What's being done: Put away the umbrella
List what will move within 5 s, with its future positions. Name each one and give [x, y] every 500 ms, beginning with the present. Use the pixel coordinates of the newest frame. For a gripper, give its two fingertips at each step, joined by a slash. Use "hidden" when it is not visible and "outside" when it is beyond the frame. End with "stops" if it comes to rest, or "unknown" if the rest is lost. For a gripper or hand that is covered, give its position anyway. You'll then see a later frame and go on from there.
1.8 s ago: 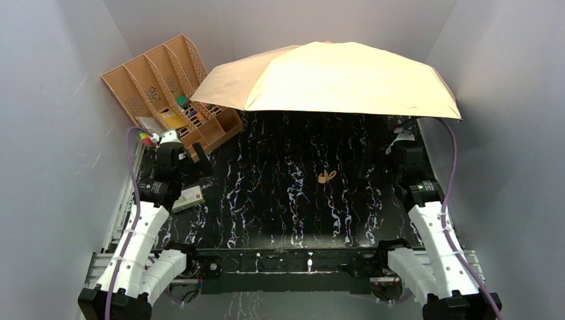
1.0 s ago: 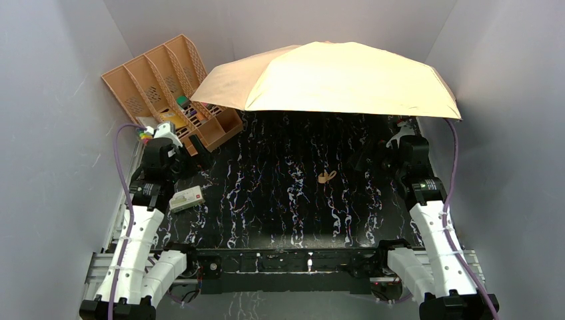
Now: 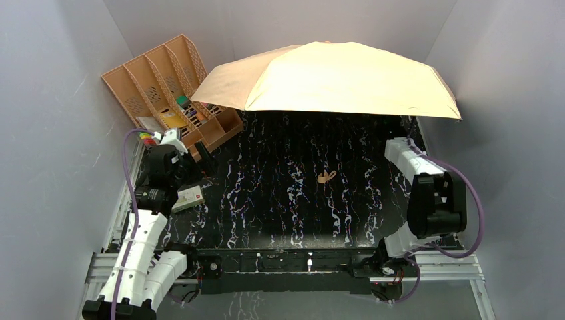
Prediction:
beige folding umbrella with black lining: [328, 86] [328, 86] [328, 82] [337, 79] [342, 78] [337, 78] [337, 79] [335, 81] [325, 85] [317, 87] [314, 83]
robot's left gripper: [194, 169]/[218, 161] [193, 168]/[217, 160] [193, 170]/[217, 161] [202, 170]/[225, 163] [224, 134]/[244, 133] [278, 141]/[300, 148] [292, 134]/[314, 142] [310, 126]/[317, 129] [308, 133]/[310, 134] [307, 138]/[309, 139] [306, 138]/[308, 138]
robot's right gripper: [330, 103]/[347, 105] [313, 83]/[326, 83] [312, 80]/[314, 79] [316, 79]/[316, 80] [315, 70]/[315, 70] [310, 79]/[310, 80] [307, 83]/[307, 83] [303, 87]/[304, 87] [306, 94]/[318, 102] [312, 86]/[320, 90] [306, 70]/[312, 75]

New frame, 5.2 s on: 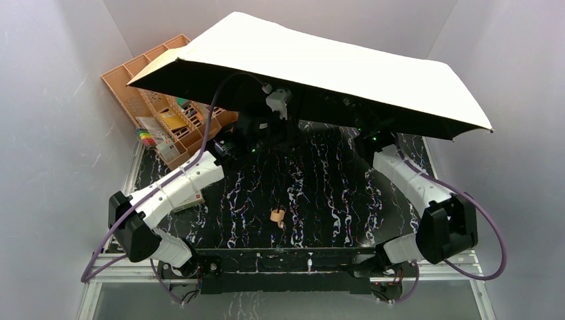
beige folding umbrella with black lining: [313, 81] [311, 79] [305, 77] [308, 106] [307, 102] [309, 100] [315, 93] [318, 88] [330, 88] [309, 110] [306, 116]
robot's left gripper: [306, 138]/[308, 138] [304, 136]/[307, 137] [303, 135]/[305, 135] [303, 138]/[306, 139] [303, 142]/[305, 143] [300, 139]/[307, 142] [277, 163]/[293, 170] [273, 188]/[281, 191] [292, 184]/[294, 185] [298, 152]/[300, 152] [274, 170]/[294, 176]
robot's right gripper: [306, 69]/[312, 74] [301, 64]/[306, 69] [298, 66]/[298, 66] [303, 81]/[304, 81] [306, 93]/[308, 94] [310, 105]/[312, 107] [317, 96]/[319, 99] [316, 96]/[318, 99] [321, 104]/[322, 107] [300, 128]/[302, 130] [300, 133]/[302, 135]

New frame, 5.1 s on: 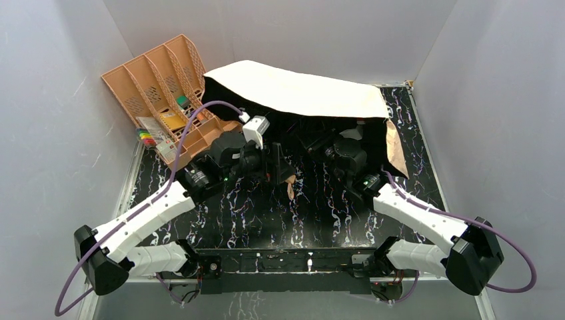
beige folding umbrella with black lining: [305, 117] [305, 117] [303, 120] [293, 125] [288, 118] [278, 128] [301, 162] [303, 159] [304, 163] stops
robot's left gripper: [275, 163]/[296, 170] [281, 177]/[294, 180] [287, 177]/[293, 178] [286, 158]/[292, 160] [281, 141]/[289, 142] [274, 181]/[283, 183] [289, 187]/[296, 188] [287, 177]/[294, 178] [274, 179]/[287, 181] [260, 160]/[283, 165] [255, 108]/[277, 111]
robot's right gripper: [300, 133]/[302, 135] [299, 133]/[301, 135] [298, 135]/[300, 137] [286, 146]/[288, 148] [278, 125]/[280, 127] [275, 167]/[276, 169] [294, 174]/[298, 181] [312, 175]/[320, 188] [335, 179]/[347, 187] [332, 155]/[351, 156] [346, 127]/[367, 129]

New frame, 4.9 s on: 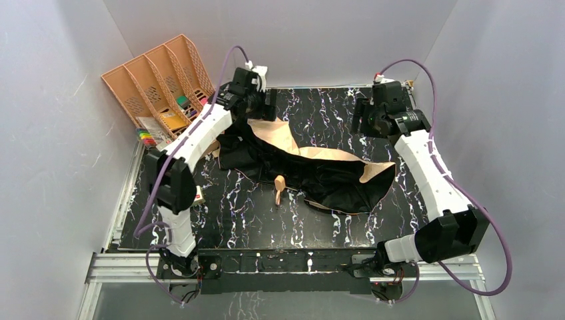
beige folding umbrella with black lining: [305, 164] [310, 177] [318, 182] [321, 180] [321, 181] [321, 182] [322, 184] [324, 190] [323, 191] [322, 186] [311, 183]
robot's left gripper: [255, 113]/[276, 117] [262, 169]/[278, 173] [287, 178]/[304, 183] [249, 119]/[269, 119] [251, 143]/[263, 144] [247, 154]/[258, 155] [258, 168]/[267, 170] [291, 184]/[300, 188] [303, 189]/[312, 194] [309, 179]/[317, 183] [301, 154]/[313, 160]
robot's right gripper: [351, 129]/[371, 132] [338, 176]/[349, 179] [319, 168]/[330, 172] [360, 146]/[377, 151] [390, 168]/[395, 171] [384, 187]/[386, 187] [370, 192]/[370, 192] [341, 191]/[341, 191] [324, 175]/[325, 176] [329, 175]/[330, 176] [324, 198]/[330, 203]

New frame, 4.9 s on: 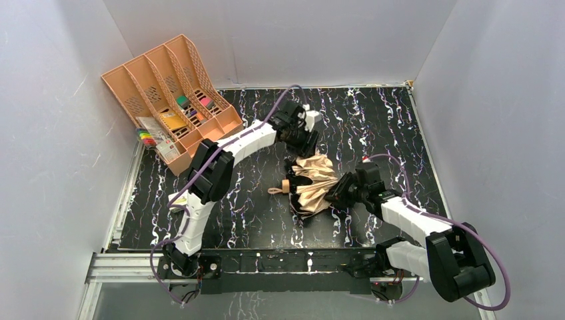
robot's left gripper: [306, 157]/[315, 161] [287, 155]/[301, 160] [261, 167]/[279, 171] [252, 181]/[274, 183] [242, 173]/[266, 172] [241, 172]/[265, 171] [243, 173]/[267, 173] [247, 177]/[270, 179] [256, 183]/[277, 188] [265, 185]/[286, 192] [285, 186]/[302, 201]
robot's right gripper: [324, 194]/[327, 197] [329, 191]/[337, 196] [333, 189]/[347, 194] [318, 198]/[331, 194] [300, 225]/[316, 210] [310, 221]/[322, 213] [310, 204]/[310, 204] [310, 161]/[310, 161] [311, 154]/[311, 154] [312, 158]/[312, 158] [311, 158]/[311, 158]

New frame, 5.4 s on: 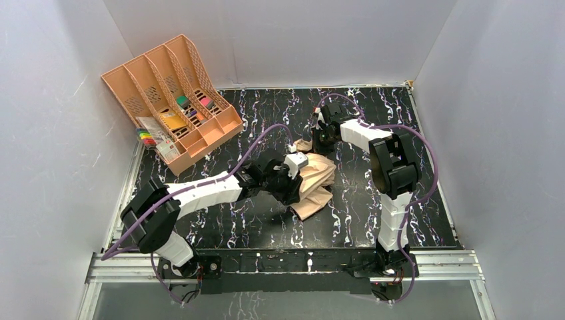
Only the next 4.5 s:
beige folding umbrella with black lining: [310, 179] [310, 180] [309, 178] [304, 178] [298, 180] stops
robot's left gripper: [294, 194]/[300, 200] [305, 186]/[306, 187] [316, 154]/[317, 155] [302, 140]/[303, 140] [300, 157]/[300, 157] [299, 160]/[300, 160] [299, 161]/[301, 161] [290, 148]/[299, 148] [263, 168]/[280, 171] [267, 188]/[284, 189]
robot's right gripper: [311, 158]/[311, 158] [311, 159]/[311, 159] [308, 161]/[308, 161] [306, 166]/[306, 166] [322, 163]/[329, 163] [310, 150]/[313, 149] [303, 163]/[303, 163] stops

